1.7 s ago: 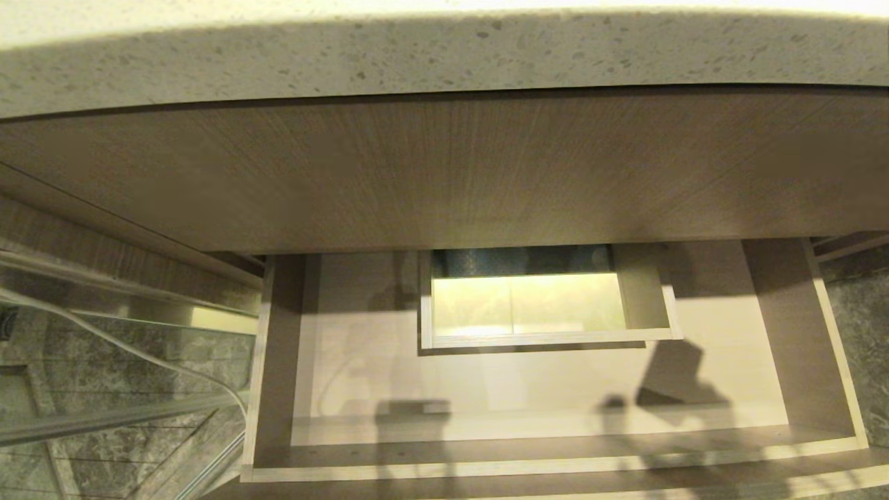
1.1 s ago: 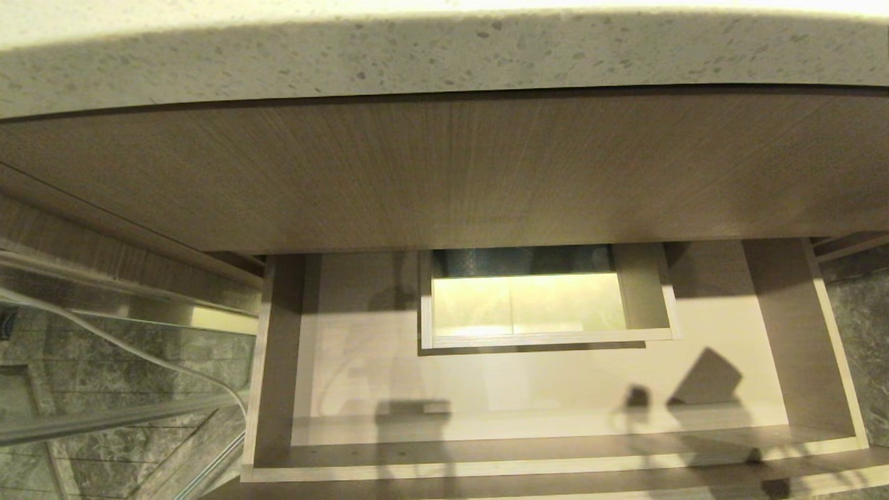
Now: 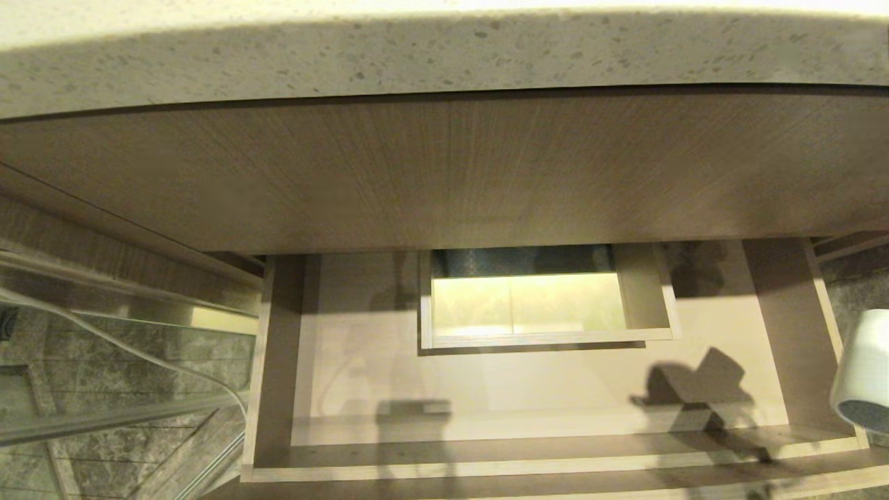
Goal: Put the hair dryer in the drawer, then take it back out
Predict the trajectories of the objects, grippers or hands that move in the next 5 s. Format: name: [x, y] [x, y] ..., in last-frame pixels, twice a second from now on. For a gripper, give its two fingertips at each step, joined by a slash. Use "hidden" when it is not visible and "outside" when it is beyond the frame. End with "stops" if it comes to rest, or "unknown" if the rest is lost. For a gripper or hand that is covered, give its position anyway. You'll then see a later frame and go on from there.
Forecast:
white hair dryer with bundled cord: [876, 371] [838, 360] [812, 353] [790, 344] [768, 337] [759, 333] [778, 335] [797, 336] [803, 335] [797, 337] [811, 335]
robot's right gripper: outside outside outside outside outside outside/[888, 292] outside outside outside outside outside

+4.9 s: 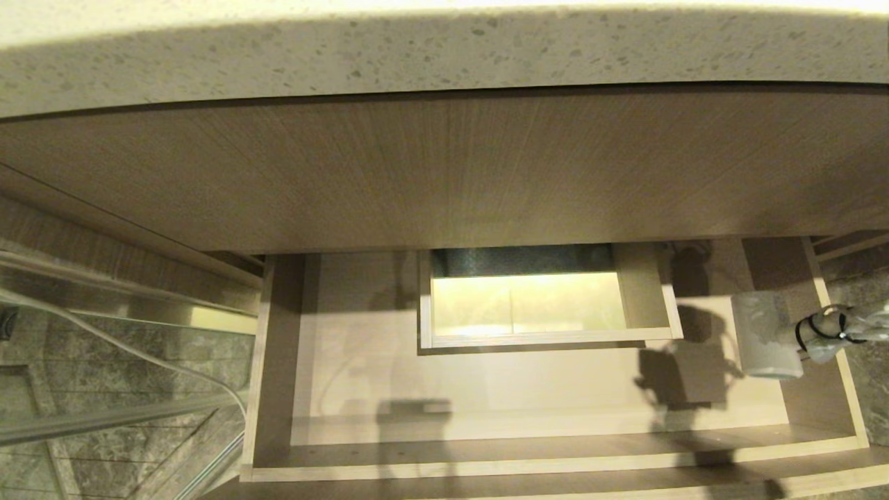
white hair dryer with bundled cord: [803, 332] [833, 344] [870, 371] [865, 394] [857, 400] [847, 411] [837, 414] [825, 409] [808, 405] [793, 403] [777, 401]

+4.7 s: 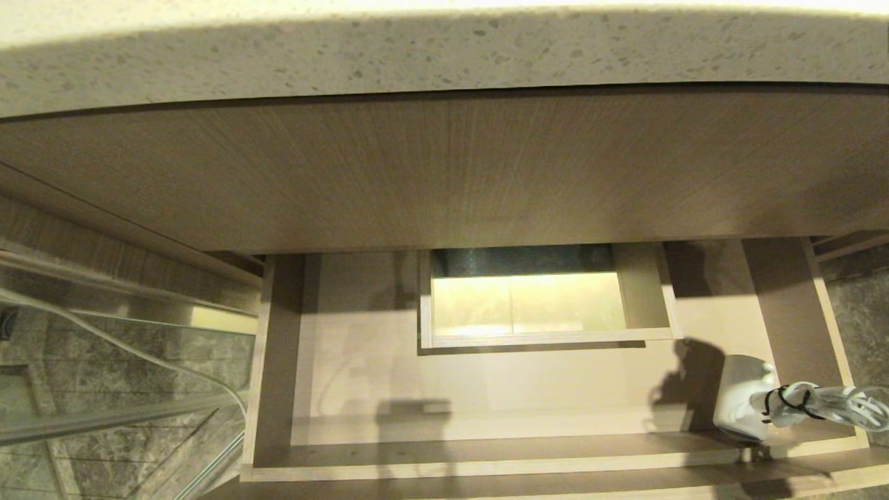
white hair dryer with bundled cord: [785, 403] [774, 400] [763, 398] [754, 395] [751, 393] [751, 393] [751, 393] [752, 394] [754, 396] stops
robot's right gripper: outside outside outside outside [888, 391]/[887, 386] [876, 385]/[874, 379] [873, 379]/[871, 374] [874, 381]/[872, 375] [881, 400]/[866, 352] [873, 390]/[863, 321] [877, 384]/[861, 307]

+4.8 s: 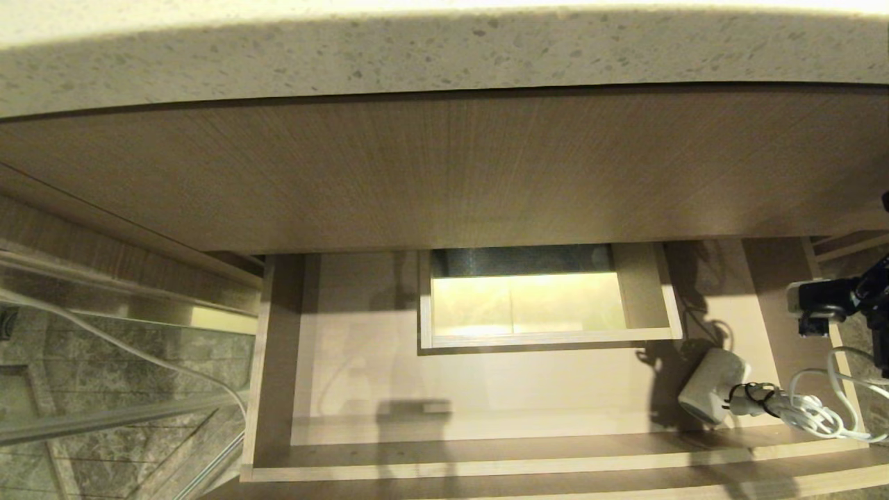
white hair dryer with bundled cord: [756, 397] [761, 403] [766, 409] stops
robot's right gripper: [868, 378]/[858, 304] [888, 389]/[867, 306] outside/[886, 291] outside outside outside outside outside outside outside outside

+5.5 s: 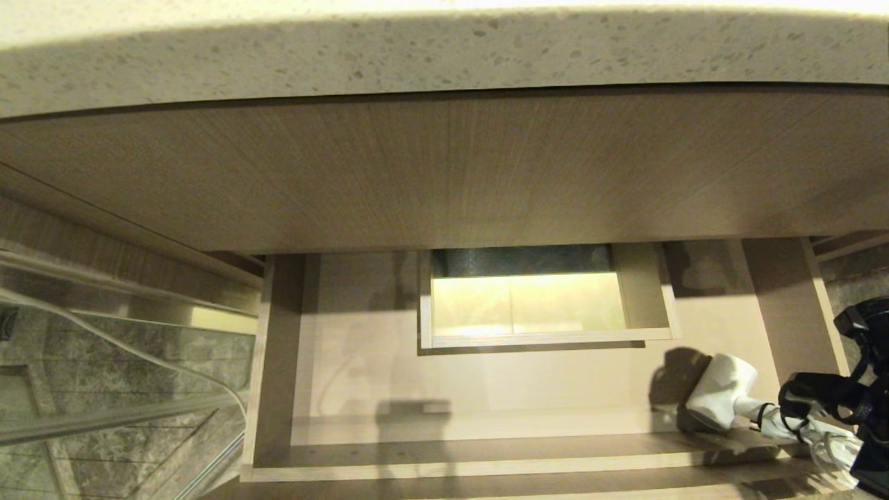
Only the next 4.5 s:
white hair dryer with bundled cord: [770, 414] [770, 412] [771, 411] [770, 402] [758, 380] [740, 355] [728, 340] [721, 349] stops
robot's right gripper: outside [847, 498]/[872, 433] [846, 482]/[862, 442] [847, 449]/[848, 447] [830, 413]/[831, 411] [811, 385]/[812, 383] [799, 376]/[800, 374] [795, 399]/[809, 368] [844, 434]/[853, 407] outside

